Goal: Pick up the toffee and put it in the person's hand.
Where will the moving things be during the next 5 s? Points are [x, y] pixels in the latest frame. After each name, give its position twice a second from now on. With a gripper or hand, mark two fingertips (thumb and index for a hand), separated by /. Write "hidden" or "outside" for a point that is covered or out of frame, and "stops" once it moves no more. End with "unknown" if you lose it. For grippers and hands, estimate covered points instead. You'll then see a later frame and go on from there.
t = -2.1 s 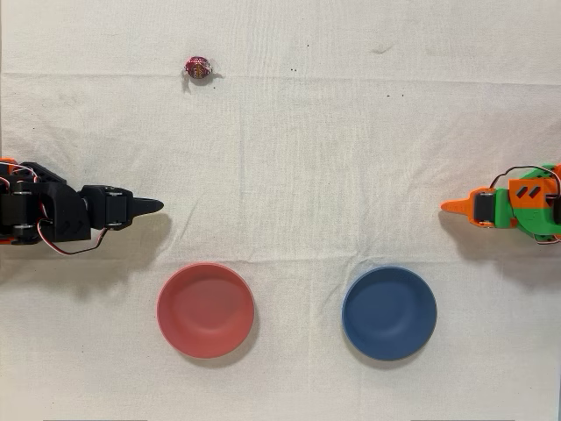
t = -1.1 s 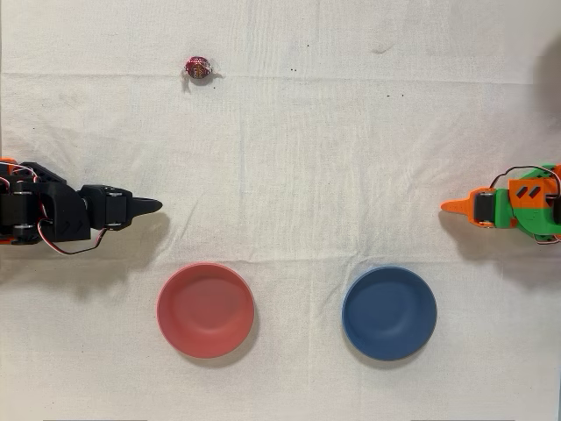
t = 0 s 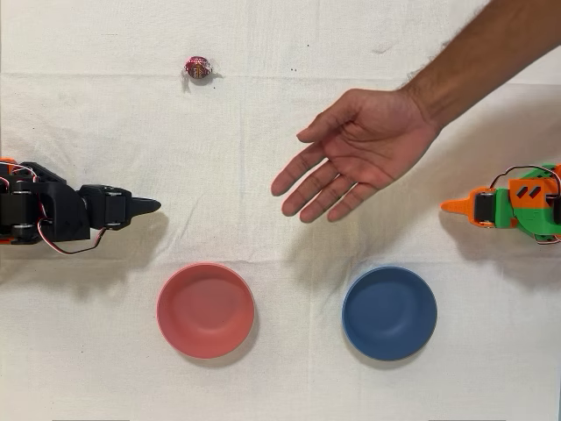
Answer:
human hand: [299, 136]/[274, 191] [302, 140]/[280, 198] [304, 144]/[286, 204] [302, 148]/[286, 208] [299, 151]/[284, 211] [295, 149]/[280, 210] [290, 146]/[276, 206] [288, 143]/[274, 203] [290, 140]/[277, 201] [292, 138]/[280, 198] [294, 135]/[281, 196]
gripper: [158, 204]/[158, 204] [156, 192]/[156, 192] [181, 170]/[181, 170] [202, 142]/[203, 142] [205, 118]/[217, 112] [200, 98]/[219, 84] [199, 77]/[219, 59] [191, 78]/[211, 60] [190, 75]/[210, 59] [189, 63]/[208, 49] [186, 73]/[206, 61]

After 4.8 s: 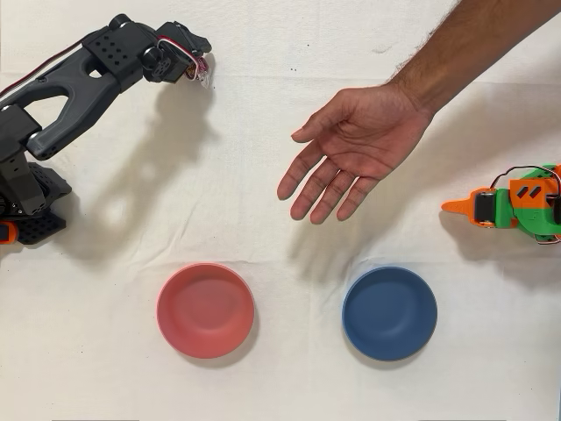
pink wrapped toffee: [195, 68] [195, 69] [195, 71] [194, 73] [194, 74] [204, 87] [221, 121] [243, 141] [266, 158] [291, 157] [316, 155]
human hand: [294, 136]/[281, 196] [294, 134]/[281, 194] [294, 132]/[280, 192] [294, 132]/[281, 192] [291, 128]/[279, 187] [287, 119]/[275, 180] [283, 109]/[277, 182] [281, 102]/[279, 189] [280, 96]/[281, 197] [274, 93]/[275, 195] [270, 93]/[270, 194]
gripper: [186, 70]/[206, 57] [186, 76]/[206, 65] [189, 84]/[207, 77] [190, 82]/[205, 75] [191, 79]/[206, 71] [201, 91]/[216, 83] [219, 124]/[234, 118] [240, 153]/[255, 149] [267, 162]/[282, 160] [294, 157]/[309, 155] [326, 156]/[340, 155]

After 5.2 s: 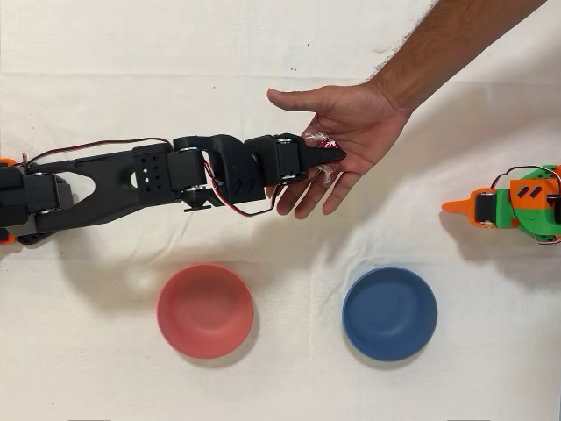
pink wrapped toffee: [325, 154] [375, 121] [425, 89] [465, 62] hidden hidden hidden hidden hidden hidden hidden
human hand: [268, 93]/[268, 195] [322, 77]/[328, 155] [376, 61]/[388, 116] [419, 48]/[436, 84] outside outside outside outside outside outside outside
gripper: [331, 156]/[345, 155] [333, 156]/[348, 156] [310, 160]/[330, 157] [260, 179]/[280, 177] [187, 203]/[191, 203] [154, 208]/[154, 208] stops

